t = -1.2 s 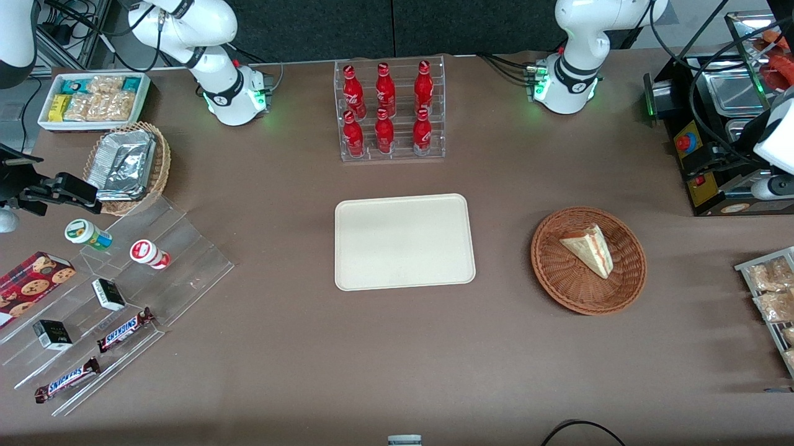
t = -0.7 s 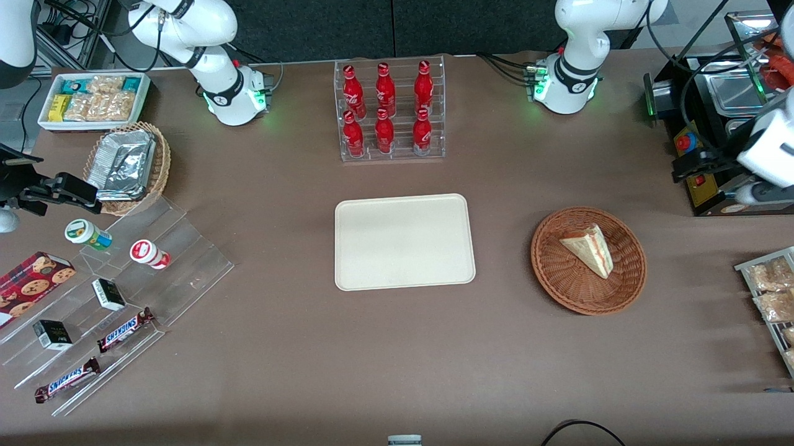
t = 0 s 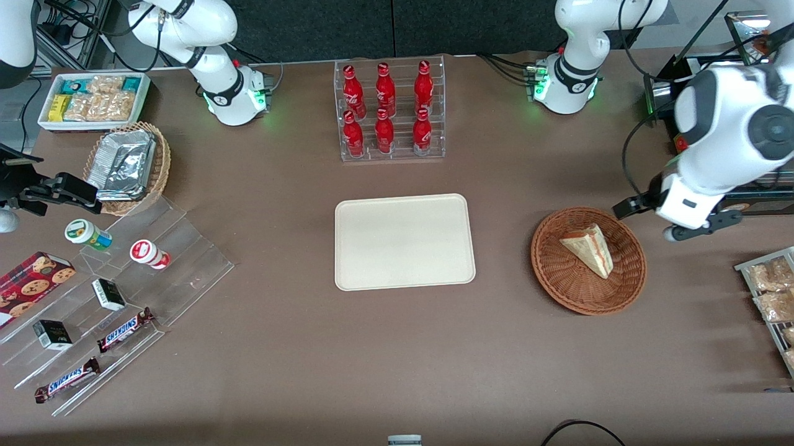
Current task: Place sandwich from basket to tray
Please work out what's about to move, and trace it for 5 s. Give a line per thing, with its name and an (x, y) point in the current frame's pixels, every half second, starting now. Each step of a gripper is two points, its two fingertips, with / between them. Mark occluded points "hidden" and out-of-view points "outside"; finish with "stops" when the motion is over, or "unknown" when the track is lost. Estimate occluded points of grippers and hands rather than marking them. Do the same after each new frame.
triangular sandwich: (591, 249) (591, 249) (591, 249) (591, 249) (592, 247) (581, 246) (533, 243) (486, 240) (454, 239) (423, 237) (409, 237)
gripper: (620, 216)/(657, 204) (596, 235)/(625, 215) (588, 250)/(611, 228) (579, 252)/(601, 231) (582, 248)/(591, 239) (592, 238)/(598, 232) (562, 236)/(568, 232) (478, 222)/(484, 220) (428, 229)/(435, 228) (412, 226)/(418, 226) (409, 227)/(415, 227)

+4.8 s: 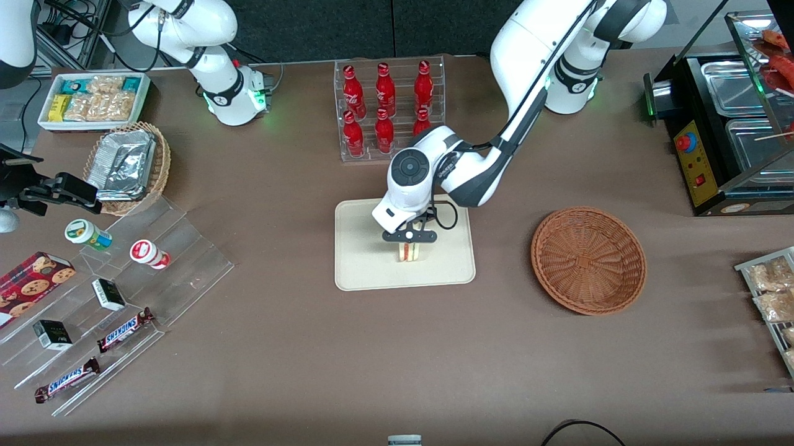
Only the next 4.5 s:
gripper: (407, 223)/(413, 223) (410, 227)/(416, 227) (408, 227)/(420, 227) (397, 229)/(429, 229) (399, 232)/(433, 231) (445, 247)/(482, 250) (521, 258)/(562, 257) (562, 243)/(603, 240) (594, 207)/(637, 201) (633, 165)/(679, 158)

